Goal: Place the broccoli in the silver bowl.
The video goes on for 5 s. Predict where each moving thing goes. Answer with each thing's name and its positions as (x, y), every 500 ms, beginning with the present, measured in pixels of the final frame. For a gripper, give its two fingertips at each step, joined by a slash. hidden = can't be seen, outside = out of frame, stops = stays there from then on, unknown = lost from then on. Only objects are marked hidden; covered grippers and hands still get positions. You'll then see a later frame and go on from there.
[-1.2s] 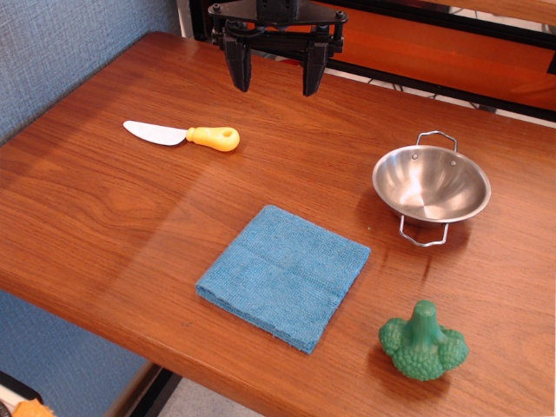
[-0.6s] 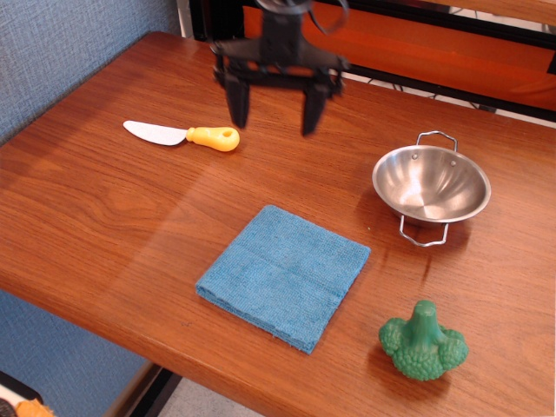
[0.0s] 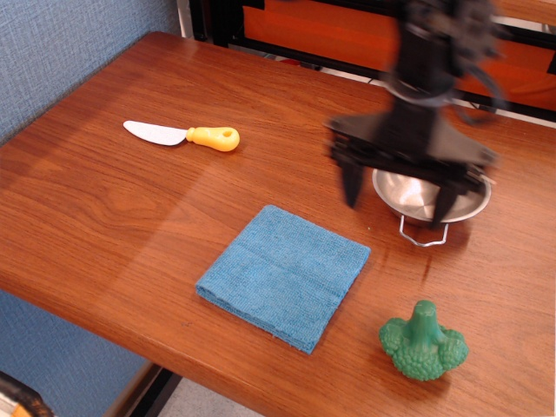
green toy broccoli: (423, 344) (423, 344) (423, 345) (423, 346) (423, 347) (429, 244) (431, 176) (433, 167) (439, 180) (435, 182) (431, 183)
black robot gripper: (351, 207)/(434, 226) (399, 265)/(478, 296) (402, 285)/(468, 310) (406, 305)/(458, 323) (409, 324)/(447, 337) (415, 225)/(452, 233) (419, 160)/(453, 164) (421, 154)/(453, 156) (406, 151)/(442, 154) (349, 113)/(396, 118) (291, 75)/(350, 82)

